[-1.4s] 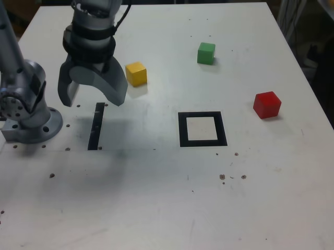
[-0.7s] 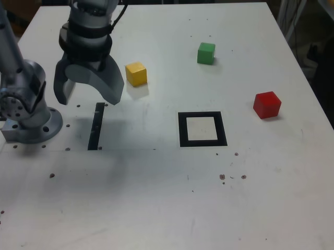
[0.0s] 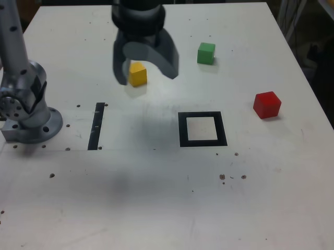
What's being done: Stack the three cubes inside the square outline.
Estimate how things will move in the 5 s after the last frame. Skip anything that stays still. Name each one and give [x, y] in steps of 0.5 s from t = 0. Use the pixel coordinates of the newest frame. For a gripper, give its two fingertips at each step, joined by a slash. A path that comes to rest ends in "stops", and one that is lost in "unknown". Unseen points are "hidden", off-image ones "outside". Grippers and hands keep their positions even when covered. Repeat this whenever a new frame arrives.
red cube: [267, 105] [267, 105] [267, 105] [267, 105] [267, 105] [267, 105] [267, 105] [265, 102] [250, 90] [201, 83] [185, 104]
gripper: [172, 83]/[129, 76] [226, 87]/[183, 81] [288, 96]/[244, 94] [307, 88]/[265, 89] [296, 88]/[254, 87] [287, 110]/[250, 107] [281, 110]/[255, 109] [271, 115]/[254, 114] [254, 98]/[244, 98] [196, 91]/[186, 89] [183, 117]/[172, 115]

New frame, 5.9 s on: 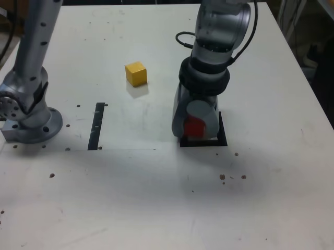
red cube: [195, 124] [198, 125] [201, 125] stops
yellow cube: [136, 74] [136, 74] [136, 74] [136, 74] [136, 74] [136, 74] [137, 72] [140, 69] [142, 65] [175, 76] [196, 92]
gripper: [199, 133]/[185, 131] [232, 137]/[191, 131] [229, 124]/[184, 118] [166, 72]/[125, 68] [145, 65]/[110, 70] [148, 71]/[118, 75] [140, 80]/[123, 80] [137, 83]/[126, 83] [145, 72]/[134, 72] [181, 79]/[166, 77] [202, 104]/[187, 101]

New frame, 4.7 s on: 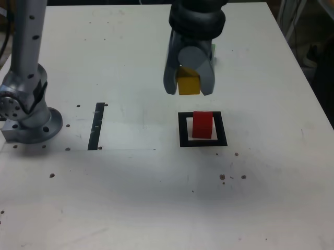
yellow cube: [188, 80] [201, 100] [203, 108] stops
gripper: [194, 91]/[179, 89] [205, 110]/[191, 107] [206, 117]/[192, 115] [221, 122]/[191, 117] [234, 104]/[187, 96] [232, 31]/[188, 27] [217, 41]/[181, 31] [220, 61]/[189, 50] [211, 63]/[194, 56] [210, 62]/[196, 57] [203, 59]/[197, 56]

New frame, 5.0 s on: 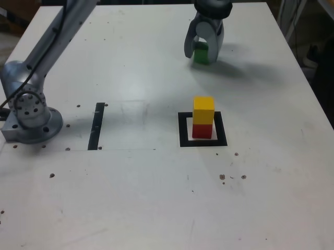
green cube: [202, 53] [200, 62] [197, 72] [194, 81] [204, 93] [204, 94] stops
gripper: [203, 59]/[197, 56] [206, 37]/[198, 34] [191, 75]/[181, 73] [195, 91]/[185, 89] [204, 100]/[194, 98] [204, 101]/[193, 99] [222, 109]/[193, 102] [239, 110]/[191, 99] [222, 78]/[169, 71] [160, 81]/[109, 74] [121, 112]/[76, 101]

